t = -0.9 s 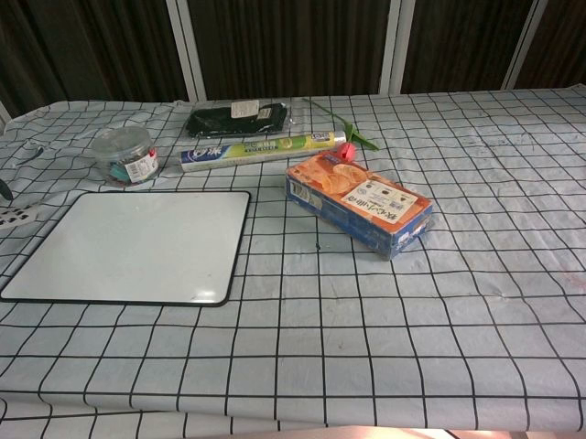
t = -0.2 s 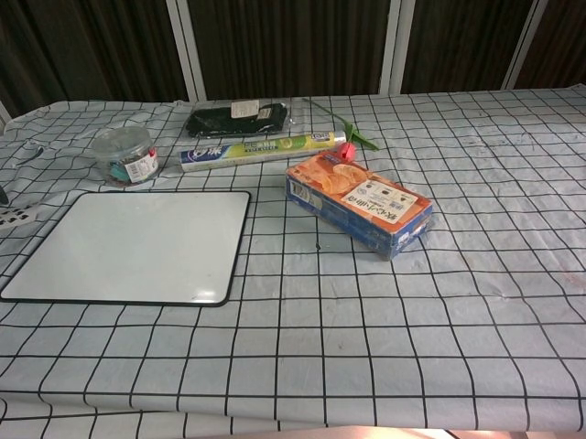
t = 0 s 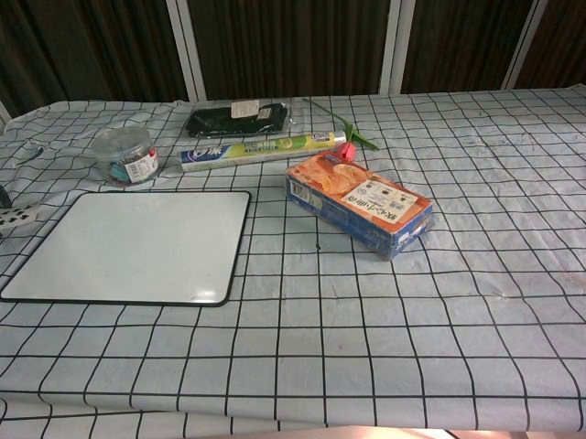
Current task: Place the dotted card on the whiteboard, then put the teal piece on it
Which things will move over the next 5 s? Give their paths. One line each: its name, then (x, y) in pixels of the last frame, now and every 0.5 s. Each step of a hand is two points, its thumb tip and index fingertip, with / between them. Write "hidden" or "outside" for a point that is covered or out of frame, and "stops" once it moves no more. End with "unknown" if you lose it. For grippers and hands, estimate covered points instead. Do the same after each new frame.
white playing card with black spades: (9, 219) (9, 219) (9, 219) (13, 213) (71, 220) (112, 230) stops
robot hand: (0, 235)/(9, 208) (0, 231)/(11, 209) (1, 230)/(10, 208) (11, 226)/(18, 203) (70, 233)/(80, 209) (101, 243)/(118, 213) (47, 237)/(56, 200) outside outside outside outside

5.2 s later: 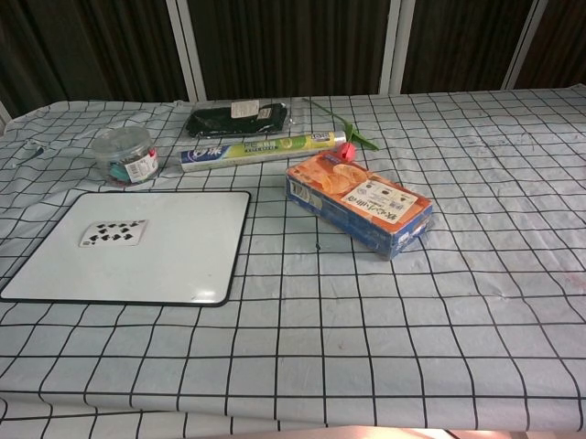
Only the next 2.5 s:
round teal piece: hidden hidden (70, 209) (111, 223) (114, 230) (114, 230)
robot hand: outside outside (65, 217)/(75, 202) (104, 230)/(117, 213) (90, 230)/(113, 189) outside

